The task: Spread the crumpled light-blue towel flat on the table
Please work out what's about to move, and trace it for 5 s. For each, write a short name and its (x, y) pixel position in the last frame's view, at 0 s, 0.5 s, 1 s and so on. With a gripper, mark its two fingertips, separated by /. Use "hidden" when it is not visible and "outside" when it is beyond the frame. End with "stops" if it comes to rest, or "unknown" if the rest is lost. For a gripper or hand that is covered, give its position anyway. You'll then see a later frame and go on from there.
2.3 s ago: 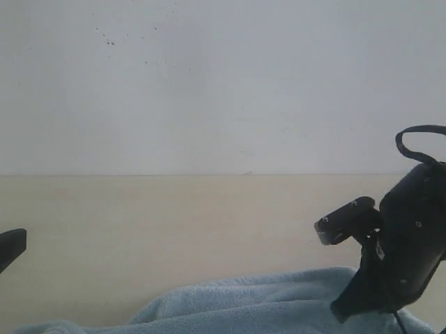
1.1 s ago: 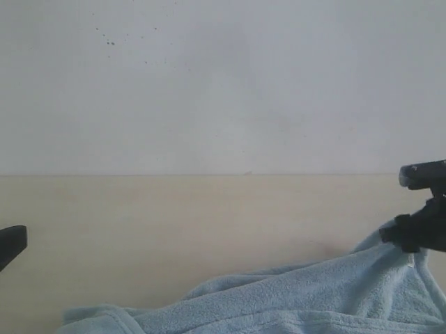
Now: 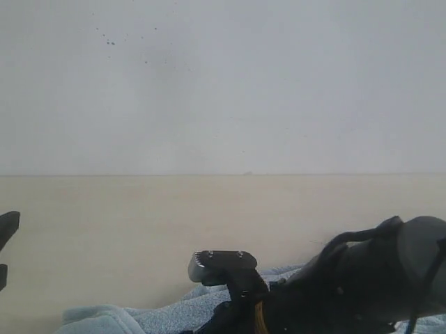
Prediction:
robot's left gripper: outside/(11, 221) outside outside/(1, 206) outside outside outside outside outside outside outside outside
robot's right gripper: outside outside outside outside outside outside (133, 332)/(155, 329) outside outside (100, 333)/(101, 333) outside

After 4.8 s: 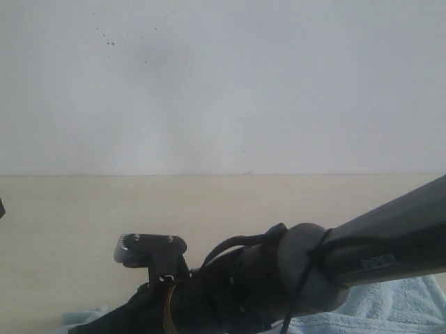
robot's right gripper: outside outside outside outside outside outside (318, 239)/(344, 222) outside (434, 312)/outside outside outside

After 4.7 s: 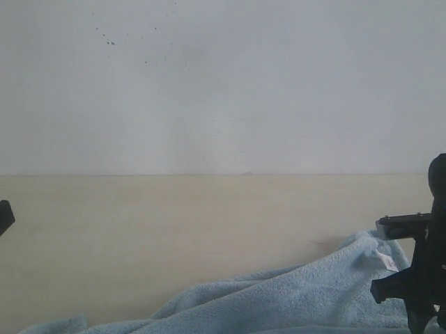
light-blue towel: (302, 301) (302, 301) (304, 302) (297, 306) (289, 310) (289, 310) (289, 310) (289, 310) (289, 310) (289, 310) (284, 310)
robot's left gripper: outside outside outside outside outside (36, 181)/(40, 182) (114, 233)/(117, 233) (49, 256)/(96, 273) outside/(36, 319) outside (28, 332)/(30, 333)
robot's right gripper: (414, 333)/(445, 331) outside outside outside outside outside outside (375, 272)/(413, 265) (360, 265)/(398, 262) stops

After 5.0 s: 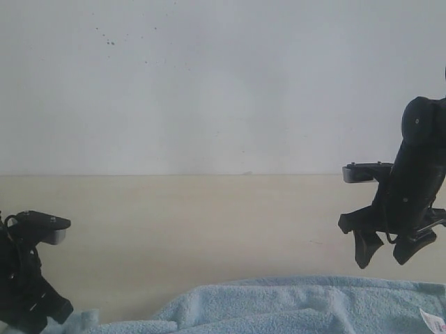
light-blue towel: (284, 310) (254, 309) (252, 309) (249, 308) (249, 307) (224, 289) (226, 277) (240, 278) (241, 281) stops
robot's left gripper: (28, 332)/(30, 333) outside outside outside outside (12, 214)/(15, 214) (3, 212)/(6, 212) (27, 216)/(36, 216) (18, 201)/(59, 202) (110, 207)/(112, 209) (81, 310)/(83, 311)
robot's right gripper: (359, 265)/(397, 262) (360, 269)/(398, 266) (368, 285)/(405, 279) (421, 296)/outside (422, 291)/(427, 291) outside outside outside outside (435, 199)/outside outside

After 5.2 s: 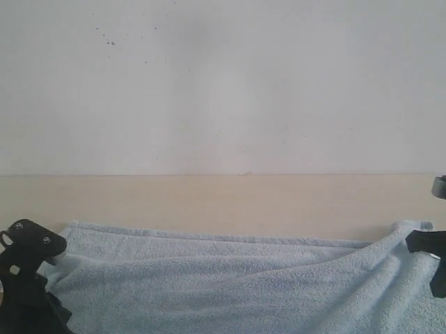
robot's left gripper: (52, 313)/(54, 315) outside outside outside outside outside outside outside (148, 262)/(150, 264) (147, 254)/(148, 256) (144, 256)/(146, 258)
robot's right gripper: (436, 291)/(436, 291) (393, 281)/(393, 281) outside outside outside outside outside outside outside outside outside

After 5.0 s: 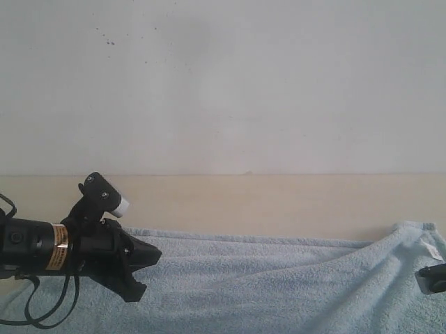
robot's left gripper: (144, 256)/(146, 258) (144, 257)/(146, 258) (132, 273)/(134, 274) (43, 312)/(45, 314) outside outside outside outside outside outside outside
robot's right gripper: outside outside outside (440, 247)/(440, 247) (433, 239)/(433, 239) (432, 239)/(432, 239) (422, 239)/(422, 239) (414, 160)/(415, 160) outside outside outside

